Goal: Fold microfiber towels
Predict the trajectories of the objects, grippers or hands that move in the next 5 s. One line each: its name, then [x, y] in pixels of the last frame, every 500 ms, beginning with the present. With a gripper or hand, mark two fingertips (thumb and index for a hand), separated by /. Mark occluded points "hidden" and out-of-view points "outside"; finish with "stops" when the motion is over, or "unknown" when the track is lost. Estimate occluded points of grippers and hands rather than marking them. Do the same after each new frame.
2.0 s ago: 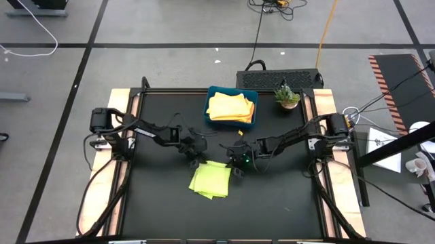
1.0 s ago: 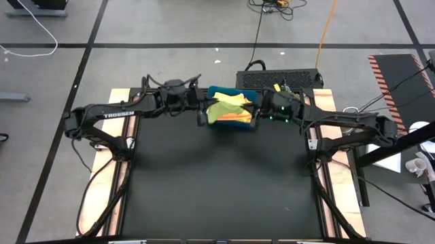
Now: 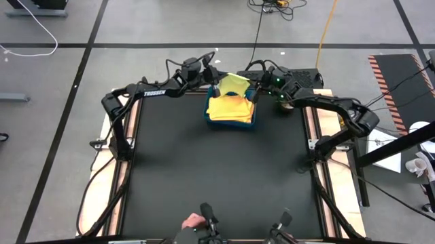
yellow-green microfiber towel: [233, 84] [233, 95] [233, 101] stops
left gripper: [228, 75]/[228, 73] [226, 98]/[226, 97] [224, 112]/[224, 107] [228, 108]/[227, 99] [231, 109]/[229, 100] [222, 108]/[220, 100] [204, 105]/[204, 100] [176, 122]/[176, 121] [170, 129]/[170, 127] [170, 132]/[170, 131] [170, 135]/[170, 133]
right gripper: [247, 81]/[247, 80] [243, 100]/[243, 98] [242, 112]/[243, 108] [239, 109]/[241, 101] [238, 112]/[240, 105] [243, 115]/[244, 108] [252, 115]/[254, 105] [271, 121]/[273, 112] [274, 125]/[275, 118] [273, 128]/[273, 123] [272, 129]/[272, 126]
hand on the left: [205, 220]/[194, 213] [198, 236]/[189, 229] [188, 243]/[184, 238] outside outside outside outside outside outside outside outside

